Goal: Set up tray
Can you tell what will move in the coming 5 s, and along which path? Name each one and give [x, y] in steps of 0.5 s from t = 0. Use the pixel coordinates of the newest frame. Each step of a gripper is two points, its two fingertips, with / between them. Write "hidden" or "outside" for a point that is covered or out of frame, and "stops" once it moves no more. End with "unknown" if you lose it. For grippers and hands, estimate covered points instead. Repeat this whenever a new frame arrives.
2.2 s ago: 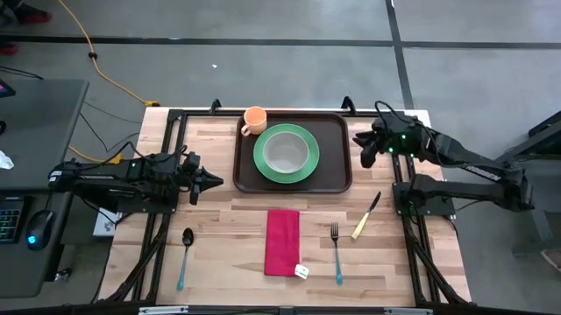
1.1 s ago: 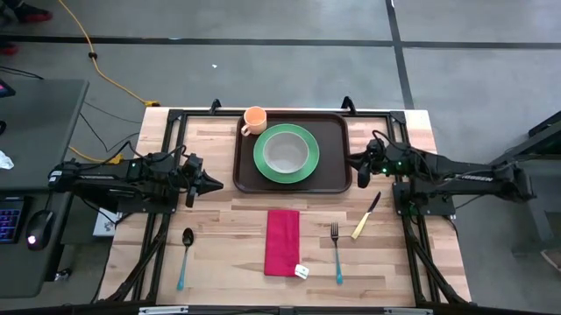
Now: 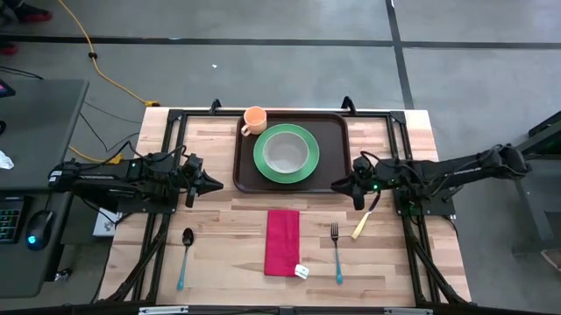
robot's left gripper: [223, 186]/[223, 188] [223, 187]/[222, 189] [223, 188]/[222, 190] [221, 193]/[220, 196] [223, 186]/[222, 189] [218, 184]/[217, 186] [211, 182]/[210, 185] [210, 185]/[209, 188] stops
robot's right gripper: [330, 189]/[331, 186] [329, 205]/[329, 202] [321, 210]/[321, 207] [314, 209]/[313, 206] [313, 207]/[313, 204] [311, 208]/[312, 206] [310, 212]/[311, 211] [296, 225]/[299, 223] [292, 230]/[296, 228] stops

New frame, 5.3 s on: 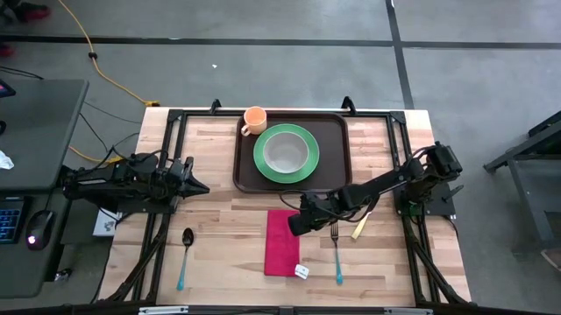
robot's right gripper: [296, 230]/[300, 229] [291, 233]/[297, 231] [291, 237]/[297, 235] [292, 232]/[298, 231] [294, 231]/[300, 229] [287, 241]/[293, 240] [288, 240]/[293, 239] [291, 238]/[291, 238] [291, 237]/[291, 237] [291, 236]/[291, 236] [294, 232]/[294, 232]

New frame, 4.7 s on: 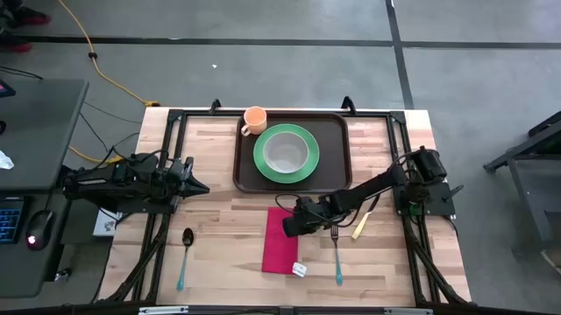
red folded napkin: [281, 241] [283, 241] [294, 235] [304, 229] [307, 221] [312, 217] [317, 214] [322, 208] [321, 186] [327, 181] [333, 175]
robot's right gripper: [294, 233]/[294, 233] [294, 232]/[295, 232] [307, 229]/[307, 229] [313, 221]/[313, 221] [315, 210]/[315, 210] [315, 200]/[315, 200] [321, 194]/[321, 194] [325, 189]/[325, 189] [327, 179]/[327, 179] [330, 172]/[330, 172] [339, 163]/[339, 163]

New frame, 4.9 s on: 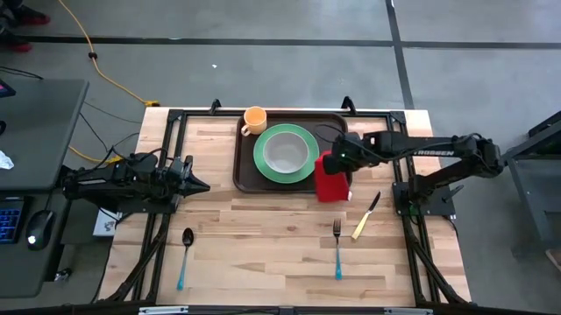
red folded napkin: [331, 177] [337, 166] [338, 164] [337, 164] [336, 165] [336, 165] [334, 165] [332, 164] [331, 161] [330, 157] [330, 156]
robot's right gripper: [338, 165]/[338, 165] [344, 154]/[344, 154] [345, 149]/[345, 149] [341, 156]/[341, 156] [339, 153]/[339, 153] [338, 161]/[338, 161] [337, 157]/[337, 157] [337, 155]/[337, 155] [339, 149]/[339, 149] stops

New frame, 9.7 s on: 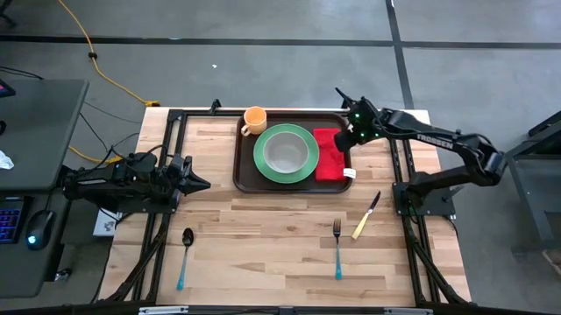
robot's right gripper: [341, 140]/[345, 139] [343, 152]/[346, 150] [345, 169]/[349, 167] [351, 187]/[355, 186] [354, 201]/[357, 200] [350, 211]/[354, 210] [349, 222]/[352, 220] [344, 228]/[348, 227] [339, 237]/[343, 236] [336, 245]/[340, 243] [334, 249]/[338, 247]

